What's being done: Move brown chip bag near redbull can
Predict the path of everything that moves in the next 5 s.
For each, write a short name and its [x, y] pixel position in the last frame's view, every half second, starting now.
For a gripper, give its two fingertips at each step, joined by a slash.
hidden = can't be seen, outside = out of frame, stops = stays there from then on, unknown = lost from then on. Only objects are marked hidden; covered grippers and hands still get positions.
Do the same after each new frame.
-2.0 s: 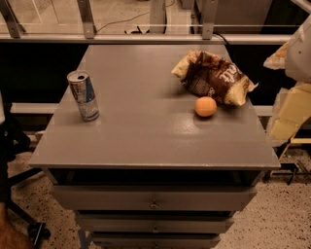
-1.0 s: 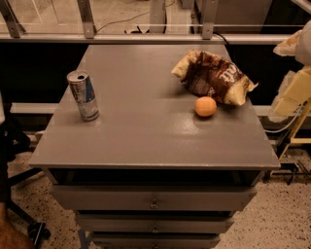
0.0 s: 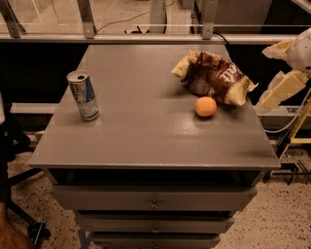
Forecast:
brown chip bag: [214, 78] [214, 78] [214, 78] [214, 78] [214, 78] [214, 78] [214, 79] [216, 74] [225, 65] [232, 53] [231, 53]
robot gripper: [257, 111]/[263, 52] [255, 98]/[260, 44] [246, 89]/[251, 41] [229, 87]/[235, 43] [218, 87]/[228, 43] [213, 85]/[223, 48] [210, 78]/[217, 59] [215, 67]/[220, 58] [225, 56]/[229, 50] [231, 44]/[234, 39] [230, 45]/[233, 39]

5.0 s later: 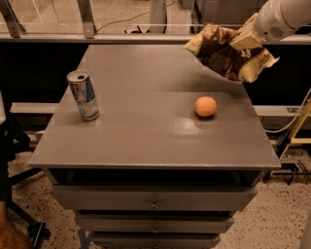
brown chip bag: [231, 53] [220, 43] [210, 32] [188, 36] [175, 38] [161, 36] [144, 37] [133, 41] [118, 45] [110, 49] [103, 54]
robot gripper: [230, 45]/[233, 39] [220, 35]/[223, 30] [210, 26]/[212, 21] [188, 29]/[190, 24] [175, 32]/[177, 26] [161, 30]/[162, 25] [144, 32]/[146, 27] [134, 35]/[136, 30] [120, 39]/[121, 34] [112, 42]/[114, 37] [105, 47]/[107, 42]

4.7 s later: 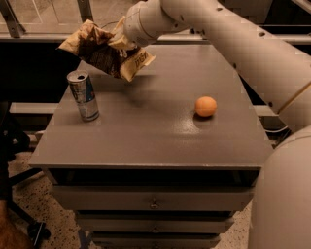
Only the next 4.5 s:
brown chip bag: [106, 51] [101, 56] [98, 63] [102, 69] [104, 73] [104, 76] [103, 79] [102, 81] stops
robot gripper: [108, 44]/[110, 39] [103, 48]/[105, 43] [100, 54]/[102, 48] [103, 60]/[106, 54] [105, 64]/[108, 58] [105, 66]/[108, 60] [103, 75]/[109, 56] [101, 88]/[113, 45] [104, 90]/[121, 33] [108, 86]/[128, 23]

